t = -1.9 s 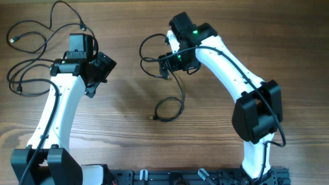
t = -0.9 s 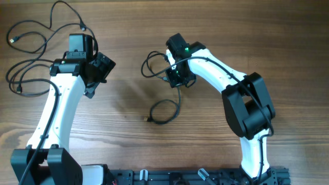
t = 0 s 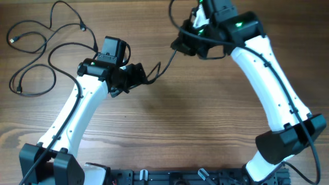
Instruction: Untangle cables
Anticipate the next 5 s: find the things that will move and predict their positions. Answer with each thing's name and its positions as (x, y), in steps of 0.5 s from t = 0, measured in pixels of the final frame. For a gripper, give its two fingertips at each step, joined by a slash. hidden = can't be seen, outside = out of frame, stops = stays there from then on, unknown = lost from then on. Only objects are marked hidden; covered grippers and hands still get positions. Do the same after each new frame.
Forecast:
short black USB cable: (169, 60) (173, 60) (177, 61) (179, 62) (172, 65) (181, 65) (199, 64) (192, 69) (187, 71) (181, 72) (177, 72)
robot's left gripper: (124, 87)/(145, 78) (114, 89)/(136, 78) (152, 71)/(165, 64) (153, 87)/(169, 77) (136, 91)/(155, 85) (119, 95)/(140, 86) (151, 78)/(162, 69) (159, 82)/(174, 77) (161, 89)/(177, 86) (159, 86)/(173, 82) (163, 86)/(169, 83)
robot's right gripper: (173, 46)/(173, 46) (203, 44)/(203, 44) (194, 49)/(195, 50) (182, 50)/(182, 50) (178, 52)/(179, 52) (190, 50)/(190, 50) (212, 54)/(212, 54) (199, 56)/(199, 56) (190, 58)/(190, 58) (182, 60)/(182, 60) (178, 58)/(178, 59)

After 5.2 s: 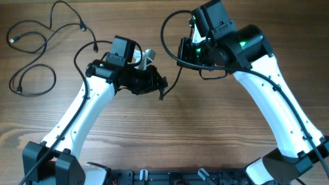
short black USB cable: (176, 73) (178, 80) (186, 75) (186, 71) (183, 69) (179, 69) (176, 69) (173, 67) (171, 61) (164, 67) (158, 71)
robot's left gripper: (165, 85)/(167, 84) (164, 78)/(164, 77) (162, 74)/(162, 73) (137, 81)/(145, 59) (147, 86)/(159, 72) (145, 87)/(159, 79) (128, 86)/(140, 77) (108, 88)/(120, 80) (145, 87)/(155, 76) (128, 95)/(138, 90) (86, 95)/(96, 84)
robot's right gripper: (179, 60)/(180, 60) (196, 58)/(196, 58) (212, 48)/(213, 49) (211, 57)/(212, 57) (187, 48)/(187, 49) (172, 52)/(172, 52) (177, 50)/(178, 50) (182, 47)/(182, 48) (174, 46)/(174, 46) (172, 43)/(173, 44) (196, 45)/(196, 45)

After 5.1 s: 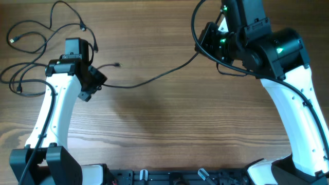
short black USB cable: (157, 72) (203, 64) (196, 67) (190, 69) (186, 69) (184, 70) (175, 71) (140, 67) (109, 61) (39, 80) (26, 102)
robot's left gripper: (90, 94)/(100, 82) (130, 74)/(142, 61) (153, 72)/(169, 75) (156, 67)/(176, 82) (166, 65)/(180, 80) (172, 73)/(173, 73) (173, 73)/(173, 73) (138, 59)/(138, 58) (96, 50)/(96, 50) (8, 72)/(8, 72) outside
robot's right gripper: (198, 44)/(198, 44) (203, 45)/(203, 46) (205, 47)/(205, 47) (196, 49)/(196, 49) (191, 52)/(191, 52) (190, 52)/(190, 52) (180, 45)/(198, 60) (176, 44)/(200, 61) (176, 45)/(201, 60) (179, 49)/(204, 63) (182, 49)/(209, 60)

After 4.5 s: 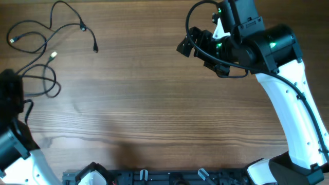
short black USB cable: (39, 80) (26, 102) (14, 125) (22, 122) (35, 113) (36, 109) (37, 105) (37, 104) (36, 105) stops
robot's left gripper: (8, 72)/(8, 72) outside outside (10, 101)/(10, 101) (27, 100)/(29, 93) (27, 118)/(31, 98) (31, 74)/(38, 60) (35, 77)/(46, 65) (18, 91)/(28, 76) (13, 99)/(17, 82) (9, 100)/(11, 86)
robot's right gripper: (179, 49)/(204, 63) (182, 49)/(209, 60) (181, 45)/(208, 56) (180, 43)/(207, 54) (181, 44)/(208, 55) stops

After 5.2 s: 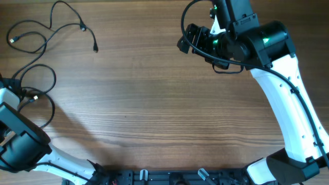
short black USB cable: (34, 106) (33, 107) (32, 107) (32, 106) (33, 113) (34, 121) (31, 126) stops
robot's left gripper: (7, 98)/(9, 86) (12, 99)/(12, 99) (3, 105)/(6, 80) (6, 97)/(7, 83) (10, 98)/(10, 98) (4, 99)/(4, 99) outside outside outside outside outside
robot's right gripper: (179, 44)/(205, 56) (178, 45)/(204, 57) (178, 46)/(204, 58) (178, 46)/(204, 58) (178, 47)/(205, 59) (178, 48)/(205, 59) stops

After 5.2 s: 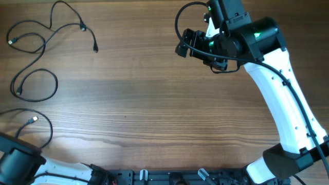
robot's left gripper: outside outside outside (105, 47)/(109, 46) (95, 73)/(122, 66) stops
robot's right gripper: (177, 50)/(204, 60) (177, 50)/(204, 61) (181, 51)/(208, 60) (224, 72)/(257, 80) (259, 115)/(292, 122) (259, 115)/(292, 122) (278, 119)/(308, 136) (253, 100)/(284, 103) (237, 99)/(267, 94) (236, 94)/(265, 89) (233, 97)/(262, 92)

